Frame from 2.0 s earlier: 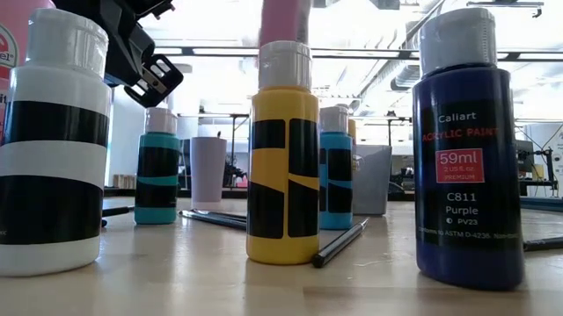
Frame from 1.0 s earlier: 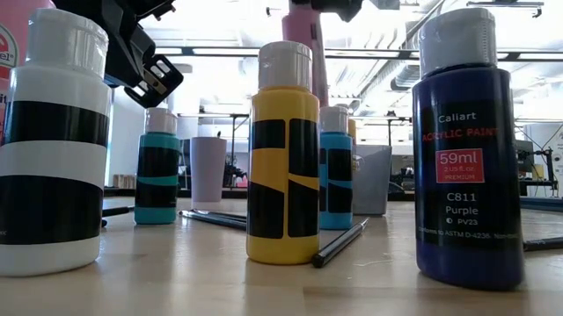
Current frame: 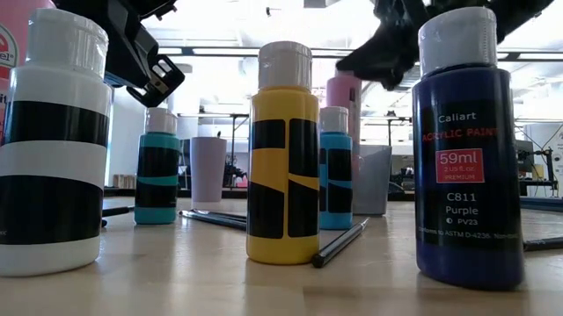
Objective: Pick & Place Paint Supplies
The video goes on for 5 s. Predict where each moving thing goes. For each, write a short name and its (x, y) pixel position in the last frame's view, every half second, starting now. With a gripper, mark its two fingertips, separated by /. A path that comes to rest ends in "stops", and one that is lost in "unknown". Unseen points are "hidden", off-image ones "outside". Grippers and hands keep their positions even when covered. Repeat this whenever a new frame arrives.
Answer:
pink paint bottle: (344, 111) (352, 124) (349, 118) (340, 123) hidden hidden hidden hidden hidden hidden hidden
robot's left gripper: (143, 82)/(142, 81) (146, 84)/(145, 83) (147, 84)/(146, 83) (147, 84)/(146, 83) (145, 86)/(144, 85) (145, 86)/(144, 85) (145, 86)/(144, 85) (145, 86)/(144, 85) (155, 76)/(154, 75) (224, 30)/(223, 30) (235, 44)/(235, 43)
robot's right gripper: (336, 65)/(336, 72) (343, 81)/(343, 87) (343, 81)/(343, 88) (332, 79)/(332, 87) (304, 70)/(306, 76) (290, 85)/(295, 89) (295, 98)/(300, 102) (293, 87)/(298, 94) (332, 8)/(332, 21) (391, 16)/(391, 16) outside

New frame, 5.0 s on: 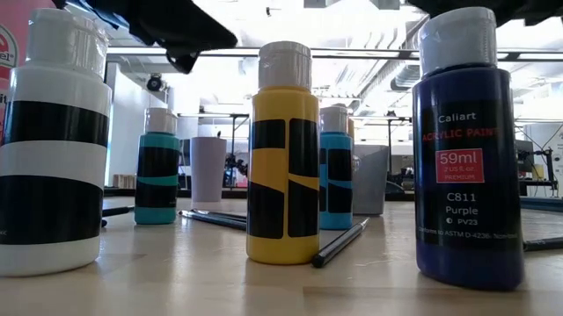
robot's left gripper: (235, 44)/(235, 43) (261, 83)/(261, 82) (284, 126)/(284, 125) (301, 138)/(301, 138) (300, 140)/(300, 139) (301, 142)/(301, 142) (309, 153)/(309, 152) (305, 153)/(306, 153) stops
robot's right gripper: outside (382, 41)/(382, 41) (374, 61)/(374, 61) (376, 73)/(376, 73) stops

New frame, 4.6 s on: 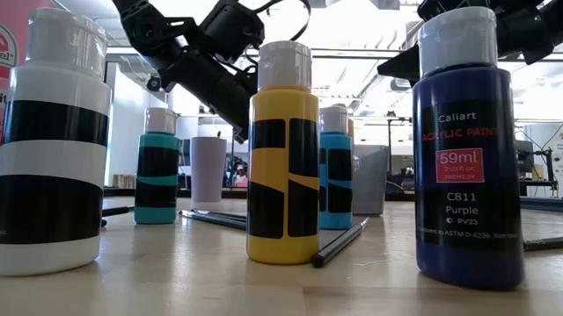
robot's left gripper: (302, 154)/(302, 154) (302, 153)/(302, 153) (309, 147)/(310, 147) (316, 140)/(316, 140) (306, 105)/(306, 105) (284, 64)/(284, 64) (256, 86)/(256, 86) (233, 63)/(233, 63) (228, 52)/(228, 52) stops
robot's right gripper: (376, 70)/(376, 70) (376, 71)/(376, 71) (376, 70)/(376, 70) (377, 69)/(377, 69) (377, 69)/(377, 69) (377, 71)/(377, 71) (376, 80)/(376, 80) (375, 74)/(375, 74) (394, 66)/(394, 66) (442, 37)/(442, 37) (471, 25)/(471, 25)

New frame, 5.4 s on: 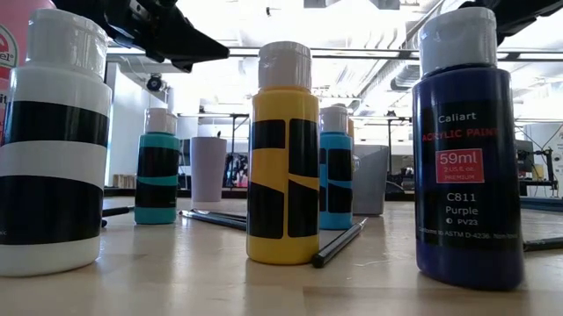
robot's left gripper: (229, 52)/(229, 52) (228, 53)/(228, 53) (227, 55)/(227, 55) (213, 25)/(213, 25) outside outside outside outside outside outside outside
robot's right gripper: (481, 26)/(481, 26) (479, 41)/(459, 56) (478, 46)/(448, 68) (444, 15)/(425, 34) outside outside outside outside outside outside outside

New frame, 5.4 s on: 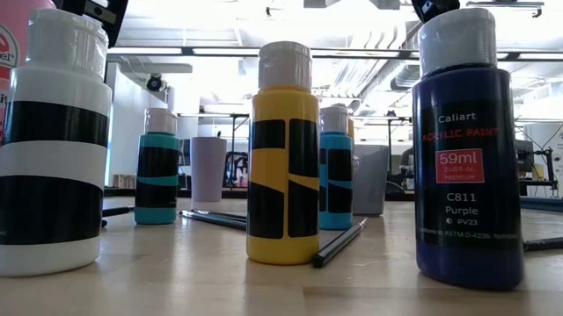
pink paint bottle with red logo: (12, 104) (12, 104) (14, 104) (26, 97) (72, 61) (118, 26) (227, 20) (299, 40) (331, 85) (331, 119) (330, 130)
robot's left gripper: outside outside outside outside outside outside outside (312, 5)/outside (336, 56)/(339, 48) (338, 85)/(342, 79) (336, 100)/(341, 95)

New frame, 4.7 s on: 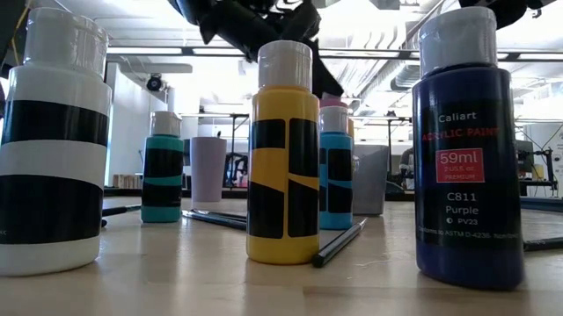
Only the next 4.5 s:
pink paint bottle with red logo: (331, 128) (330, 132) (330, 133) (331, 137) (331, 139) stops
robot's left gripper: (335, 96)/(340, 91) (336, 101)/(340, 96) (337, 104)/(342, 99) (337, 115)/(343, 109) (337, 115)/(343, 109) (337, 115)/(343, 110) (337, 114)/(346, 105) (342, 88)/(353, 75) (339, 68)/(350, 53) (328, 56)/(328, 56)

